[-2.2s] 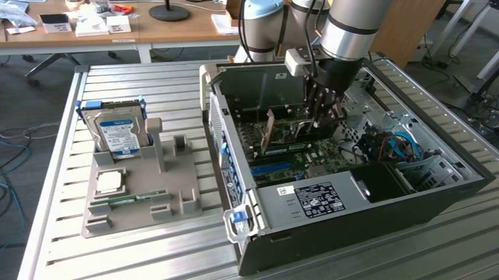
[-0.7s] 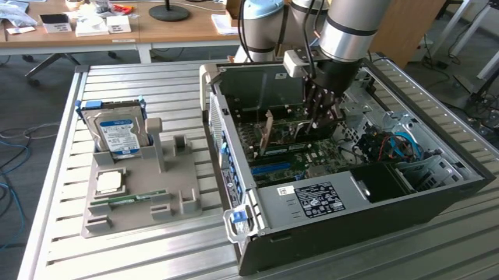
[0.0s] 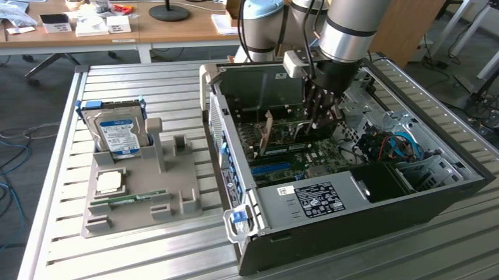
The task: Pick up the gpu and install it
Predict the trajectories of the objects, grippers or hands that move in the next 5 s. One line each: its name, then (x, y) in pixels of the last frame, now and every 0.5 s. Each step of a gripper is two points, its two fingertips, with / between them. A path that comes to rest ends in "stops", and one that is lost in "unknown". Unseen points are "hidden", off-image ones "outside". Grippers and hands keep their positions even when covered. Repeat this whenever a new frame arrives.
graphics card with metal bracket: (296, 134) (295, 135) (295, 137) (295, 140) (293, 141) (290, 142) (288, 143) stops
gripper: (310, 123)/(313, 129) (309, 124)/(312, 130) (309, 126)/(312, 132) (310, 129)/(313, 135) (307, 130)/(310, 136) (304, 130)/(307, 137) (302, 132)/(305, 138) stops

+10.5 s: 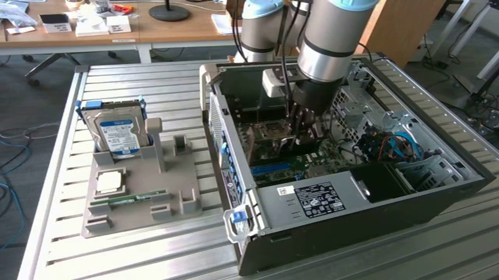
gripper: (294, 139)/(297, 145) (293, 139)/(296, 145) (292, 139)/(295, 146) (291, 141)/(294, 147) (291, 141)/(294, 147) (289, 141)/(292, 148) (289, 142)/(292, 148) (287, 142)/(290, 149) stops

